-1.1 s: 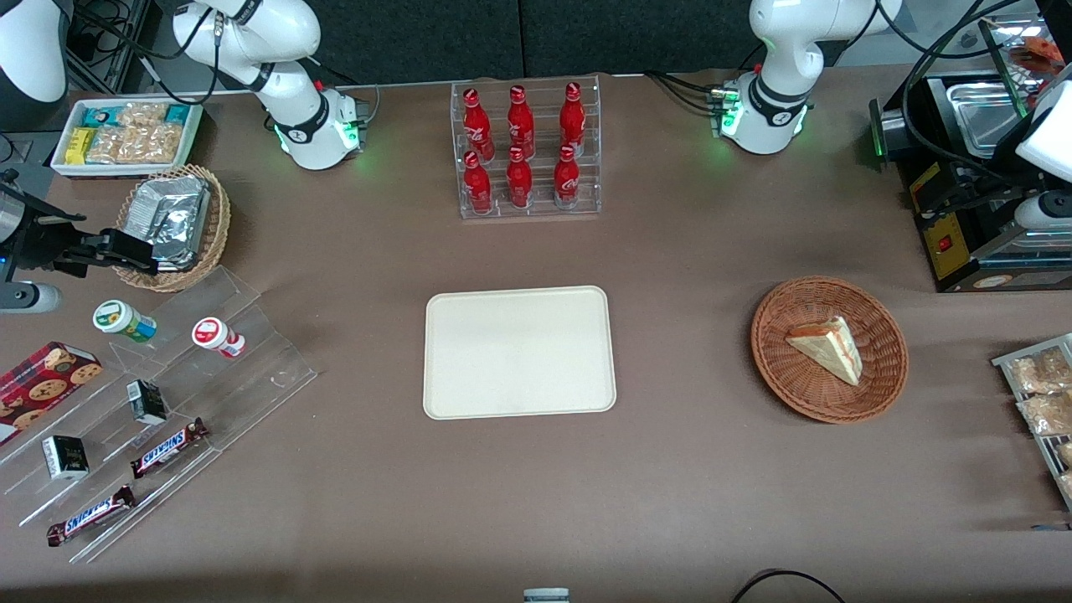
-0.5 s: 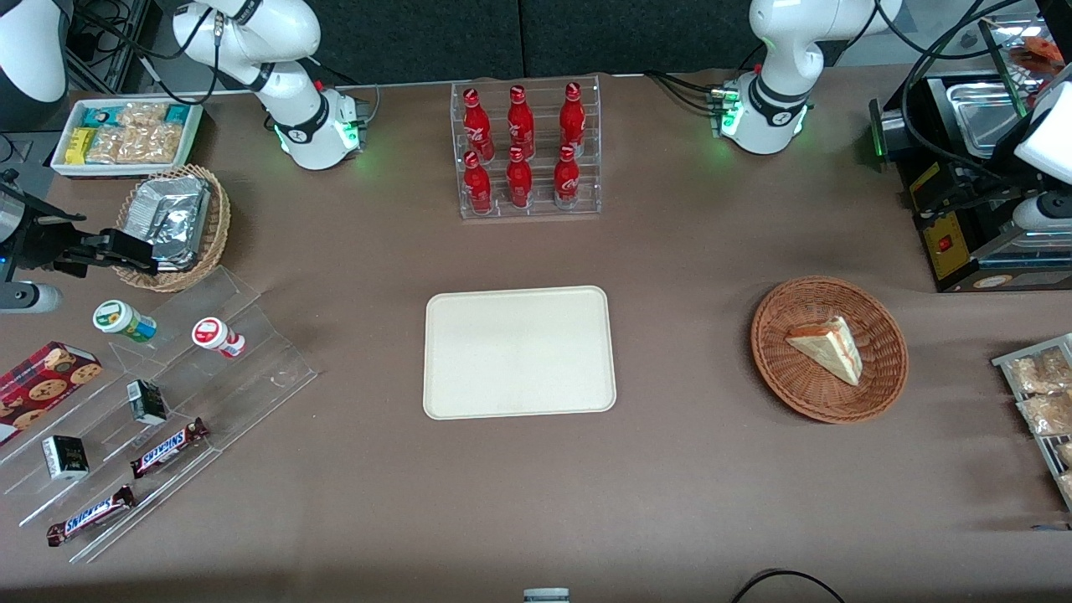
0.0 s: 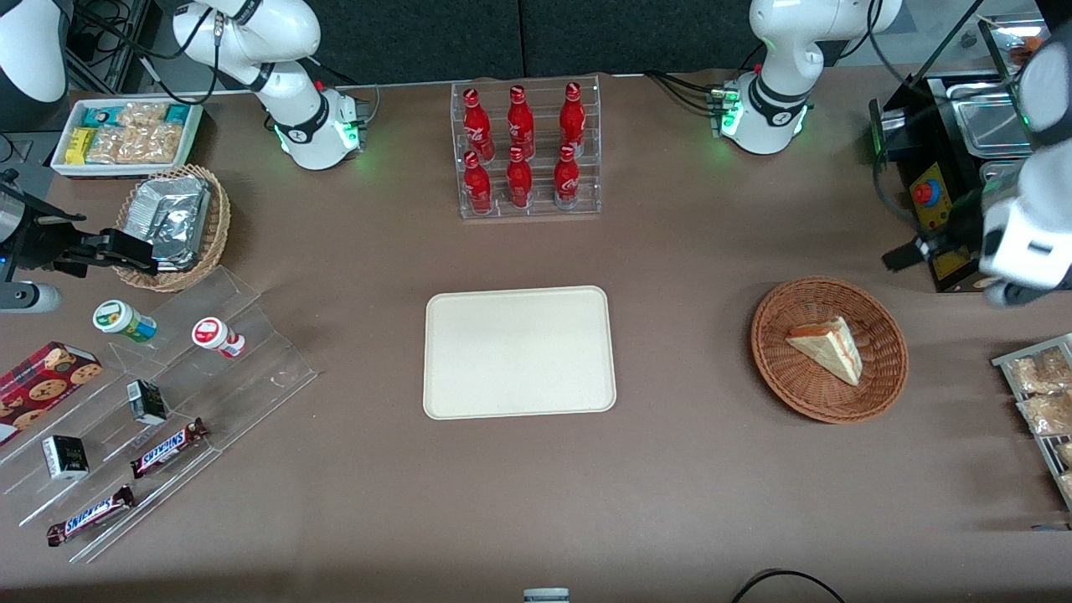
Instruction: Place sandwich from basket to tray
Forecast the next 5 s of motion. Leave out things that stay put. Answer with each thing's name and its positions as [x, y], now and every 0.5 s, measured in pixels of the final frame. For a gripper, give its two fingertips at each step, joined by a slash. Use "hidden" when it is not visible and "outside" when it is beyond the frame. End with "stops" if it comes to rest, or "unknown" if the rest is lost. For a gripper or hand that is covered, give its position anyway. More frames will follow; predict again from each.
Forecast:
wrapped triangular sandwich: [831, 348] [831, 348] [831, 348] [831, 348] [831, 348] [840, 345] [827, 330] [733, 306] [631, 303] [562, 325] [530, 345]
gripper: [889, 262]/[942, 236] [856, 324]/[895, 288] [830, 349]/[857, 310] [824, 352]/[848, 314] [816, 355]/[839, 319] [825, 349]/[834, 335] [840, 324]/[848, 313] [733, 293]/[742, 285] [619, 273]/[628, 269] [553, 299]/[562, 297] [527, 324]/[535, 324]

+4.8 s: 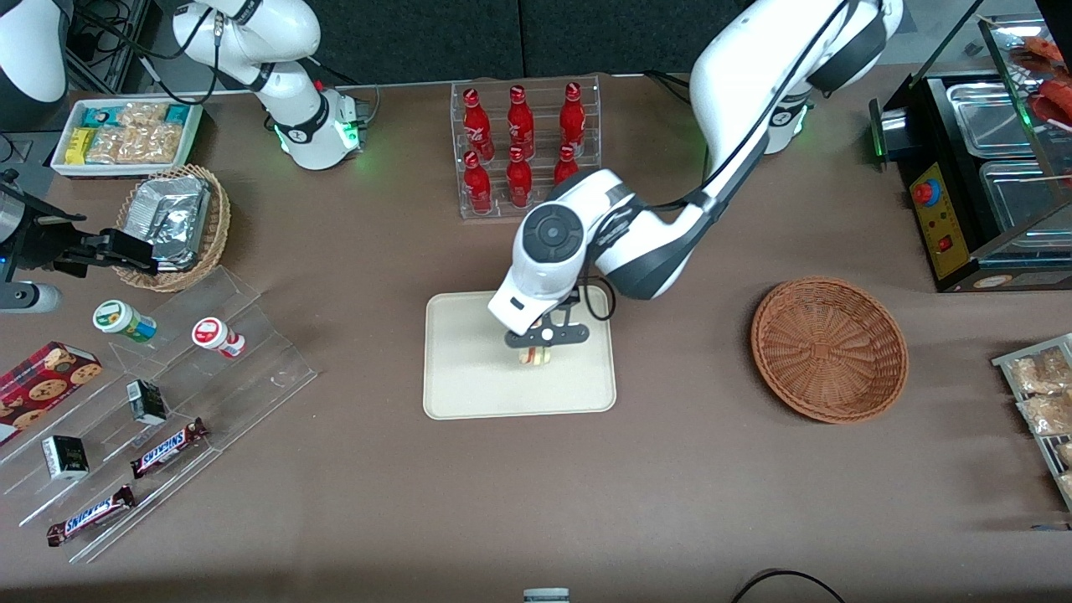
gripper: [533, 313]/[542, 312] [527, 341]/[535, 341] [527, 339]/[535, 338] [517, 340]/[540, 336] [531, 360]/[577, 349] [611, 356]/[662, 347] [741, 335]/[794, 331] [853, 313]/[907, 309] [916, 280]/[977, 274] [932, 275]/[996, 269] [935, 276]/[999, 269]

